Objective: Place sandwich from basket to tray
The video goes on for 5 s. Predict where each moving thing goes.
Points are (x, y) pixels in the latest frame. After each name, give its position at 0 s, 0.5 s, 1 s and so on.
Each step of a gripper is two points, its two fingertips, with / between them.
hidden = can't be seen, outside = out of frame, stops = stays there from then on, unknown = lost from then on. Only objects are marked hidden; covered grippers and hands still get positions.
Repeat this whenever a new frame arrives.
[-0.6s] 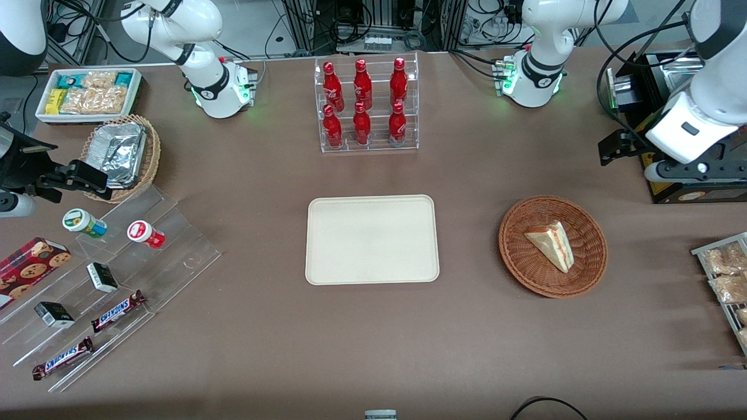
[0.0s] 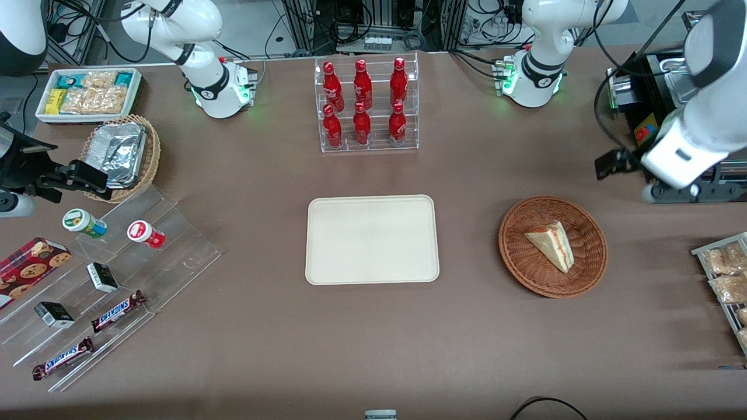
triangular sandwich: (553, 245) (553, 245) (553, 245) (553, 245) (553, 246) (552, 245) (535, 229) (461, 221) (382, 228) (367, 233) (369, 236)
gripper: (600, 175)/(646, 174) (578, 226)/(612, 210) (560, 236)/(586, 216) (554, 238)/(577, 218) (547, 245)/(568, 227) (552, 241)/(558, 235) (538, 213)/(542, 211) (458, 198)/(464, 197) (380, 208)/(385, 208) (365, 221)/(369, 221) (363, 226)/(375, 225)

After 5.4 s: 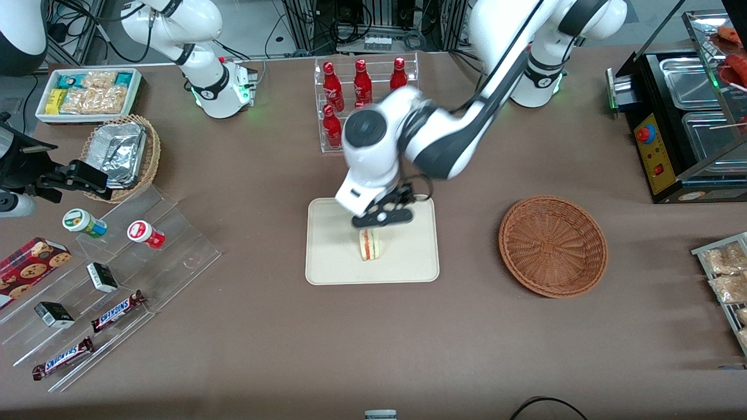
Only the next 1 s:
gripper: (367, 213)/(401, 208) (475, 179)/(520, 168) (598, 164)/(649, 159)

